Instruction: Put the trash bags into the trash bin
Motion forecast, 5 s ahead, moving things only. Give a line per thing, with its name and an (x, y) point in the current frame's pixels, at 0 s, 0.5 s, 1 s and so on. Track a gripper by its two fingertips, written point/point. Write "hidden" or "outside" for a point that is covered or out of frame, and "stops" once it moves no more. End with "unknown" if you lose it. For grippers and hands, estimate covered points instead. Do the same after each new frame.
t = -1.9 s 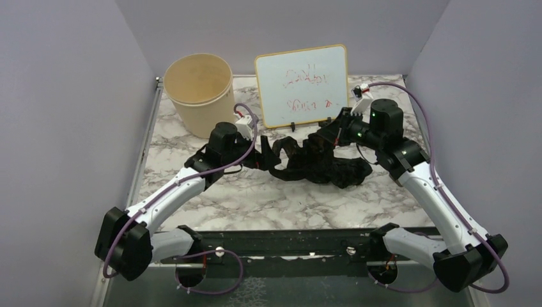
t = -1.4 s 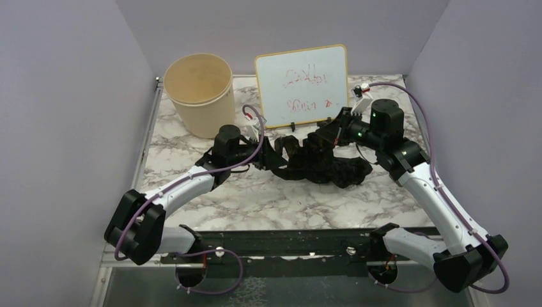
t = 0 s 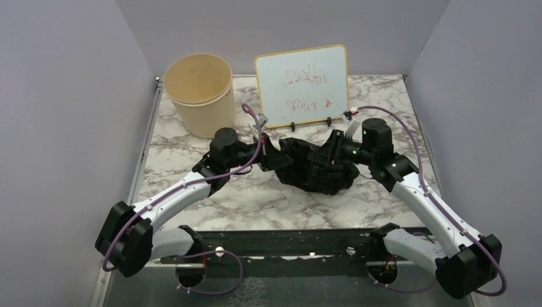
black trash bag: (315, 167) (314, 168) (321, 91) (320, 74) (313, 97) (307, 121) (307, 143) (310, 92) (290, 142) (294, 73) (302, 123)
robot's left gripper: (293, 160)/(293, 160) (294, 160)/(294, 160) (310, 93)/(310, 93) (279, 185)/(279, 185) (273, 103)/(273, 103) (290, 145)/(290, 145) (276, 165)/(276, 165) (259, 104)/(260, 106) (266, 197)/(266, 197) (252, 129)/(252, 129) (271, 158)/(271, 158)
robot's right gripper: (309, 157)/(313, 157) (300, 161)/(302, 162) (308, 81)/(308, 81) (316, 182)/(316, 182) (357, 101)/(357, 100) (321, 110)/(321, 110) (315, 164)/(315, 164) (373, 91)/(373, 91) (322, 165)/(322, 165) (336, 118)/(336, 118) (329, 126)/(330, 126)

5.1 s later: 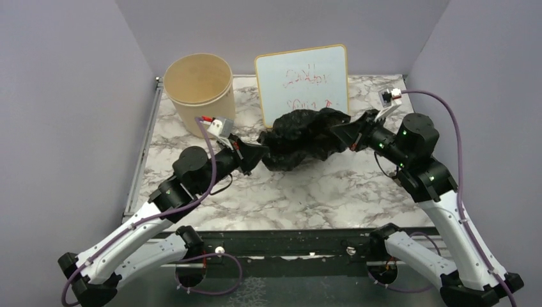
black trash bag: (303, 136) (291, 137) (294, 127) (290, 167) (298, 111) (296, 128) (315, 136) (339, 140) (331, 156) stops
robot's left gripper: (268, 148)/(268, 148) (267, 155)/(267, 155) (287, 92)/(287, 92) (257, 202)/(257, 202) (268, 122)/(268, 122) (278, 156)/(279, 156) (288, 133)/(289, 133) (295, 133)/(296, 134) (279, 140)/(293, 146) (271, 157)/(287, 161) (285, 154)/(295, 159)
robot's right gripper: (332, 127)/(332, 127) (323, 141)/(323, 141) (307, 82)/(307, 82) (327, 186)/(327, 186) (337, 120)/(337, 120) (330, 138)/(331, 138) (360, 126)/(360, 126) (346, 119)/(346, 119) (321, 141)/(321, 141) (321, 142)/(322, 142) (320, 147)/(321, 147)

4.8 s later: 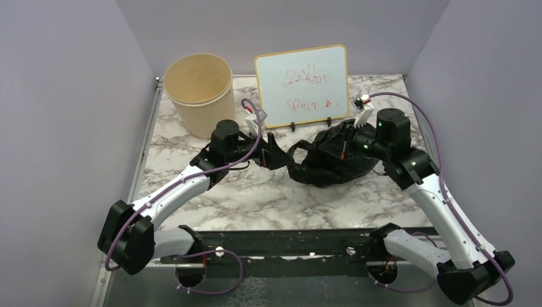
robot's left gripper: (282, 154)/(294, 160) (289, 156)/(296, 159) (299, 157)/(299, 157) (298, 150)/(298, 150) (297, 152)/(297, 152) (296, 156)/(296, 156) stops
robot's right gripper: (321, 146)/(321, 145) (319, 147)/(320, 147) (317, 150)/(322, 148) (322, 146)/(335, 141) (305, 156)/(314, 156) (299, 156)/(304, 161) (293, 154)/(297, 159) (297, 146)/(299, 148) (301, 134)/(301, 134) (312, 134)/(313, 134) (296, 150)/(300, 148)

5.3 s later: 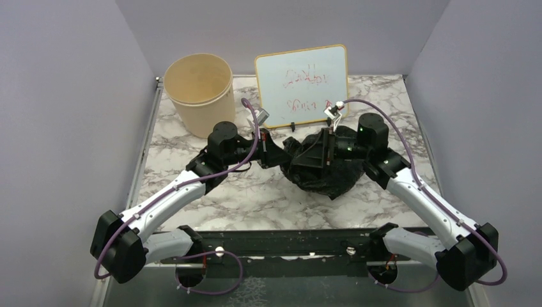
robot's left gripper: (293, 157)/(293, 157) (293, 156)/(293, 156) (293, 153)/(293, 153) (294, 153)/(294, 153) (292, 153)/(292, 153) (293, 157)/(293, 157) (294, 159)/(294, 159) (292, 162)/(292, 162) (292, 160)/(294, 163) (291, 159)/(299, 172) (301, 158)/(313, 167)
robot's right gripper: (294, 161)/(298, 159) (292, 172)/(296, 168) (291, 170)/(295, 167) (289, 164)/(293, 161) (296, 158)/(299, 157) (292, 148)/(294, 147) (286, 151)/(289, 151) (280, 151)/(282, 155) (279, 148)/(279, 149) (281, 138)/(281, 138) (282, 137)/(282, 137)

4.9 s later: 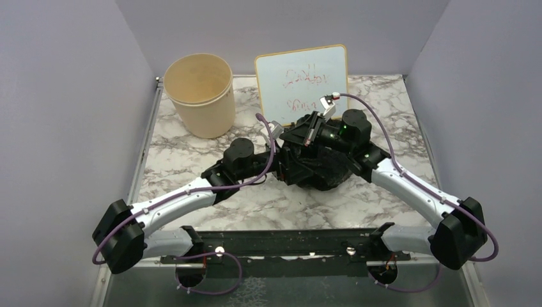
black trash bag: (320, 155) (324, 156) (324, 156) (322, 156) (322, 155) (319, 163) (319, 164) (323, 164) (338, 145) (359, 137) (353, 149)
robot's left gripper: (301, 161)/(313, 171) (301, 157)/(314, 164) (303, 160)/(319, 165) (310, 155)/(318, 158) (306, 155)/(306, 155) (306, 162)/(306, 162) (306, 165)/(306, 165) (292, 155)/(310, 172) (246, 120)/(270, 128) (199, 105)/(224, 97) (152, 106)/(173, 89)
robot's right gripper: (280, 136)/(281, 136) (290, 132)/(290, 132) (290, 132)/(290, 133) (289, 136)/(290, 137) (289, 134)/(293, 137) (284, 145)/(290, 148) (284, 153)/(286, 154) (289, 144)/(289, 144) (331, 103)/(331, 103) (345, 107)/(346, 107) (348, 104)/(348, 104)

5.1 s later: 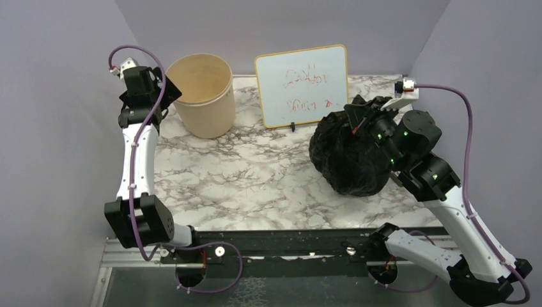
black trash bag: (351, 151) (346, 159) (352, 150) (356, 146) (360, 156) (362, 162) (360, 159) (356, 154) (356, 154) (352, 153) (352, 159)
beige trash bin: (201, 95) (201, 95) (203, 99) (215, 110) (248, 130) (256, 150) (259, 152) stops
robot's left gripper: (152, 106)/(173, 89) (161, 101)/(177, 91) (172, 102)/(174, 100) (174, 101)/(175, 100) (219, 121)/(220, 121) (228, 132)/(229, 132) (232, 129)/(233, 129) (229, 129)/(231, 130) (220, 125)/(236, 127) (234, 109)/(250, 113) (322, 170)/(333, 185)
robot's right gripper: (348, 105)/(348, 105) (343, 106)/(343, 106) (345, 104)/(345, 104) (355, 107)/(355, 107) (364, 109)/(364, 109) (364, 106)/(364, 106) (361, 106)/(361, 106) (359, 107)/(360, 107) (354, 106)/(354, 106) (353, 100)/(353, 100) (365, 109)/(365, 109)

